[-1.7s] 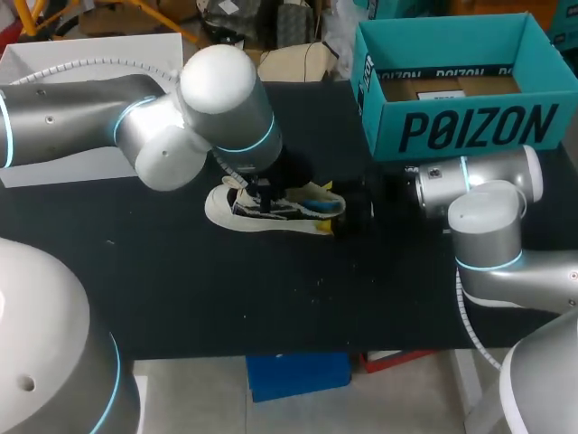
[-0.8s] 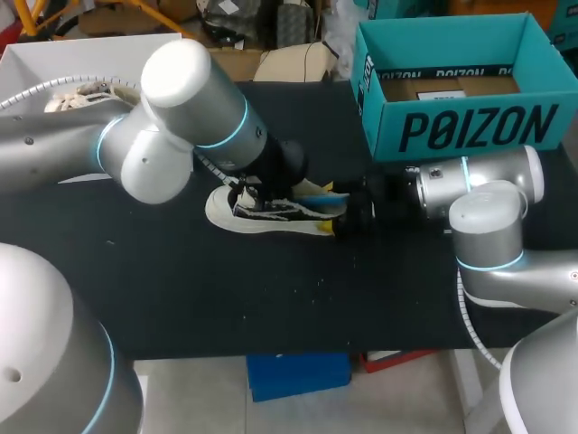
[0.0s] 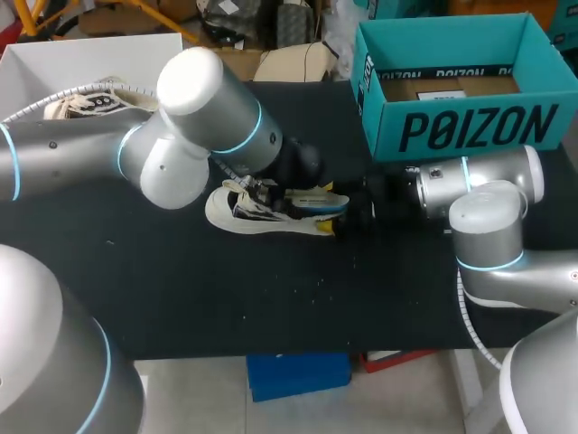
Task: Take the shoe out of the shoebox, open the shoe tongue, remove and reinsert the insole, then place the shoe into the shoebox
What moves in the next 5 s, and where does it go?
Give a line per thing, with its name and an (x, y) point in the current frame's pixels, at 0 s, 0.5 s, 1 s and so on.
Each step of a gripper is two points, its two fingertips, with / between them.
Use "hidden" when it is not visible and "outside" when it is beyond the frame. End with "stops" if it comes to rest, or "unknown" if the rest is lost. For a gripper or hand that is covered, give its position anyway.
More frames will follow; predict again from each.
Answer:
blue and white insole: (285, 206) (294, 197) (303, 188) (321, 170) (346, 135) (362, 114) (388, 105) (401, 98) (395, 100) stops
robot's left gripper: (316, 182)/(306, 218) (328, 185)/(323, 203) (336, 189)/(335, 194) (360, 140)/(359, 145) (373, 93)/(372, 97) (375, 61)/(374, 64) (400, 46)/(399, 48) (411, 27)/(411, 28) (407, 24)/(408, 25) stops
robot's right gripper: (315, 226)/(316, 200) (315, 226)/(316, 200) (315, 226)/(316, 200) (315, 226)/(316, 200) (315, 226)/(316, 200) (315, 226)/(316, 200) (315, 226)/(316, 200) (315, 226)/(316, 200) (315, 226)/(316, 200) (318, 225)/(318, 193) (331, 216)/(329, 181)

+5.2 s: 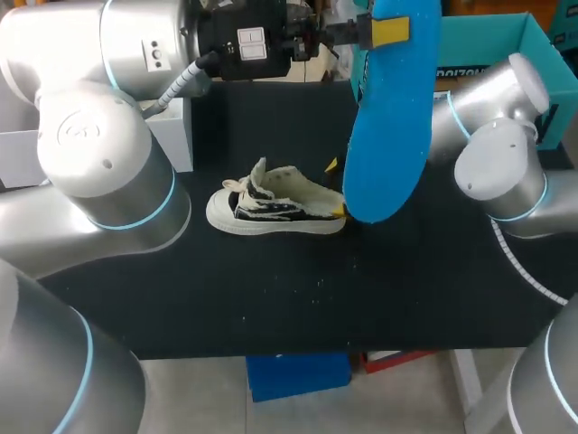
robot's right gripper: (330, 214)/(326, 179) (327, 207)/(318, 174) (325, 211)/(319, 176) (319, 214)/(314, 180) (315, 215)/(310, 183) (311, 215)/(305, 183) (315, 213)/(310, 180) (316, 210)/(314, 177) (319, 216)/(319, 184) (323, 226)/(324, 194) (330, 219)/(329, 184)

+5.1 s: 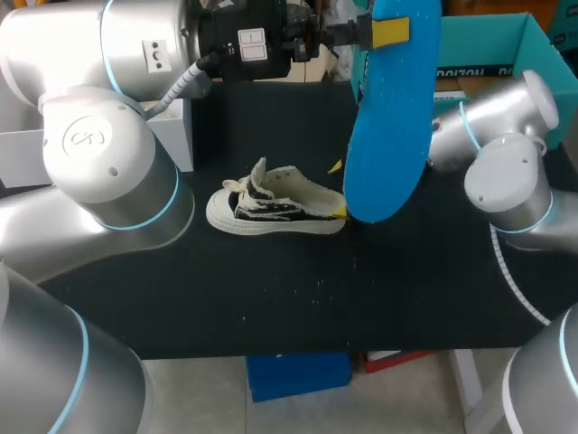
black and white canvas sneaker: (276, 204) (276, 204) (276, 204) (276, 204) (276, 204) (276, 204) (276, 203) (284, 191) (294, 177) (299, 171) (295, 179)
robot's right gripper: (332, 214)/(329, 179) (320, 199)/(312, 165) (299, 195)/(291, 167) (286, 195)/(280, 173) (286, 198)/(281, 180) (278, 196)/(275, 183) (274, 190)/(274, 189) (275, 189)/(275, 189) (297, 156)/(297, 156) (308, 147)/(308, 147) (316, 157)/(317, 157)

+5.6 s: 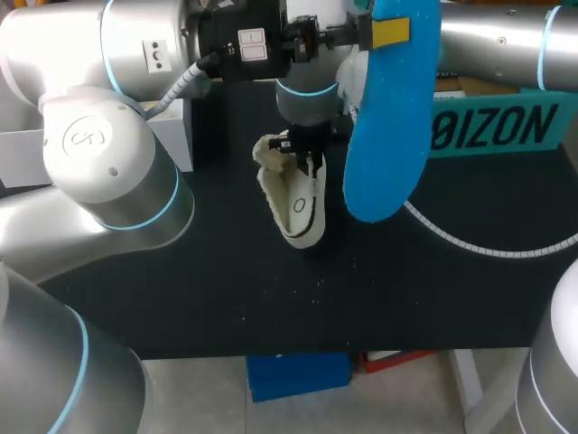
blue and white insole: (392, 102) (392, 102) (392, 102) (392, 102) (392, 102) (392, 102) (386, 96) (373, 120) (362, 149) (353, 172) (334, 186)
robot's left gripper: (407, 26)/(407, 27) (407, 26)/(407, 27) (407, 26)/(407, 27) (407, 26)/(407, 27) (407, 26)/(407, 27) (407, 26)/(407, 27) (402, 27)/(403, 30) (383, 81)/(384, 83) (368, 93)/(368, 96) (368, 137)/(369, 142) (340, 161)/(339, 166)
robot's right gripper: (308, 172)/(309, 172) (304, 172)/(316, 172) (285, 153)/(326, 158) (298, 142)/(333, 157) (309, 121)/(333, 151) (319, 113)/(331, 148) (325, 114)/(329, 149) stops

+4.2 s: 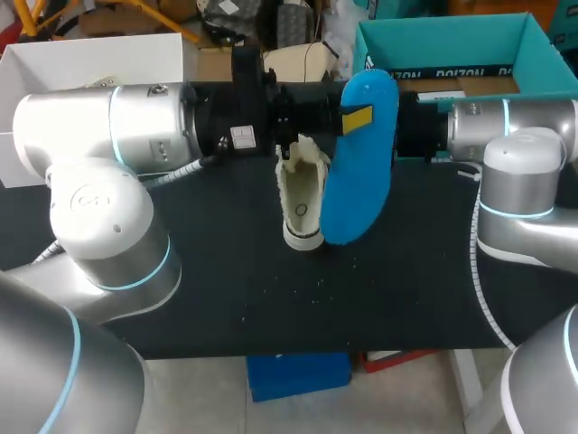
blue and white insole: (360, 156) (349, 183) (324, 188) (321, 192) (317, 195) (313, 197) (304, 195) (286, 202) (270, 199) (274, 175) (290, 161)
robot's left gripper: (370, 111)/(371, 114) (359, 155)/(359, 160) (338, 160)/(337, 165) (332, 175)/(331, 181) (321, 192)/(320, 197) (317, 201)/(317, 206) (301, 218)/(301, 222) (292, 240)/(292, 243) (272, 239)/(272, 242) (276, 213)/(276, 215) (292, 193)/(292, 195)

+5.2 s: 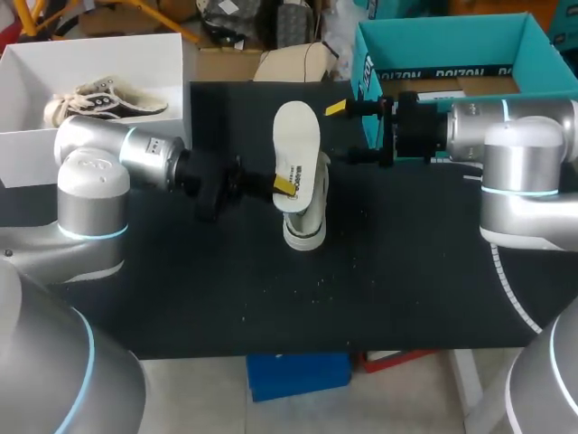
robot's left gripper: (294, 193)/(294, 195) (294, 192)/(293, 194) (293, 192)/(293, 194) (293, 192)/(293, 194) (272, 190)/(264, 206) (264, 163)/(237, 189) (275, 164)/(231, 182) (290, 167)/(239, 173) (301, 159)/(249, 154) (316, 153)/(266, 145) (316, 148)/(265, 142)
robot's right gripper: (325, 115)/(329, 150) (313, 130)/(315, 155) (299, 143)/(301, 156) (295, 149)/(295, 151) stops

